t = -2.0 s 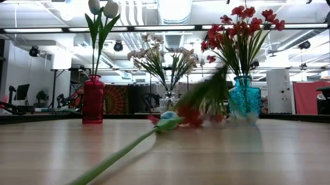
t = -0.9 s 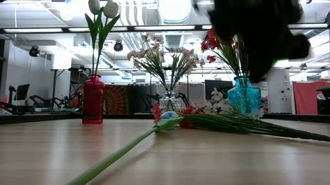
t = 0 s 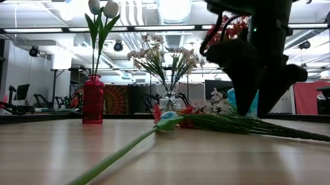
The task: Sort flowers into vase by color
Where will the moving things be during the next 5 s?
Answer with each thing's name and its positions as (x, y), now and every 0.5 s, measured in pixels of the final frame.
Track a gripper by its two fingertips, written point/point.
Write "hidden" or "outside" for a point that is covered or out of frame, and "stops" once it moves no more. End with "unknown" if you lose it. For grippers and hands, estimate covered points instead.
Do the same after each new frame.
white flower bunch: (235, 114) (235, 114) (235, 111) (236, 106) (233, 67) (217, 14) hidden hidden hidden hidden hidden
robot's right gripper: (243, 111)/(260, 114) (246, 122)/(259, 124) (248, 115)/(252, 116) (251, 105)/(251, 105) (245, 61)/(245, 62) (215, 17)/(215, 17) outside outside outside outside outside

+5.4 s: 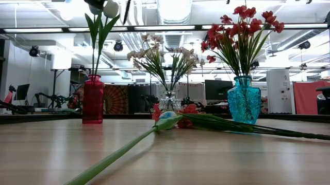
white flower bunch: (129, 1) (128, 1) (128, 1) (133, 2) (146, 6) (156, 14) (164, 25) (168, 33) (168, 37) (169, 39) (169, 42)
robot's left gripper: outside outside outside outside outside (90, 2)/outside stops
robot's right gripper: outside outside outside outside (146, 2)/(147, 2) (156, 35)/(156, 35) (164, 47)/(164, 47) (164, 48)/(164, 48) (164, 51)/(164, 51) (164, 54)/(165, 54) (165, 55)/(165, 55)

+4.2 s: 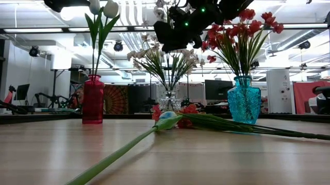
white flower bunch: (169, 38) (169, 40) (169, 43) (169, 45) (167, 53) (165, 62) stops
robot's left gripper: (89, 4)/outside (89, 4)/outside (89, 4)/outside (89, 4)/outside (89, 4)/outside (89, 4)/outside (89, 3)/outside outside outside outside outside
robot's right gripper: (164, 51)/(164, 52) (165, 55)/(165, 55) (165, 55)/(165, 55) (163, 55)/(167, 55) (163, 56)/(171, 57) (165, 54)/(175, 54) (168, 46)/(179, 47) (171, 24)/(182, 27) outside outside outside

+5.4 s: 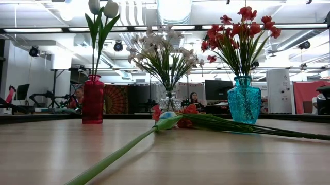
red flower bunch: (229, 124) (229, 124) (229, 124) (236, 124) (247, 124) (258, 123) stops
blue tulip with green stem: (132, 144) (132, 144) (132, 144) (133, 116) (135, 69) (136, 23) hidden hidden (47, 3) (61, 2) (69, 1)
robot's left gripper: outside (108, 55)/(114, 39) (144, 114)/(162, 113) (149, 133)/(157, 135) (138, 130)/(138, 130) (118, 61)/(118, 61) outside outside outside outside outside
robot's right gripper: outside outside outside/(323, 1) outside/(312, 1) outside outside outside outside outside outside outside

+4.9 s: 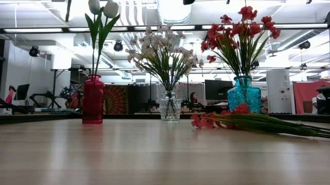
blue tulip with green stem: (70, 1) (68, 1) (79, 4) (84, 9) (82, 17) (89, 20) (91, 23) (93, 27) (96, 30) (100, 33) (100, 33)
robot's left gripper: outside outside outside outside (83, 2)/(83, 2) (93, 9)/(93, 9) (97, 12)/(97, 12) (100, 15)/(100, 15) (103, 15)/(103, 15) (105, 19)/(105, 19) (105, 19)/(105, 19)
robot's right gripper: outside outside outside outside outside outside outside outside stops

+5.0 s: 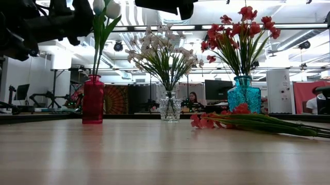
blue tulip with green stem: (100, 33) (101, 35) (102, 37) (104, 42) (105, 47) (105, 50) stops
robot's left gripper: (105, 19)/(105, 19) (107, 22)/(107, 22) (107, 22)/(107, 21) (105, 24)/(107, 21) (94, 20)/(97, 17) (96, 9)/(98, 6) outside outside outside outside outside
robot's right gripper: outside/(137, 0) outside/(137, 0) outside/(137, 0) outside/(137, 0) outside outside/(200, 11) (298, 24)/(300, 41) (299, 68)/(311, 78) (271, 118)/(288, 122) (272, 130)/(284, 130) (275, 130)/(278, 130)

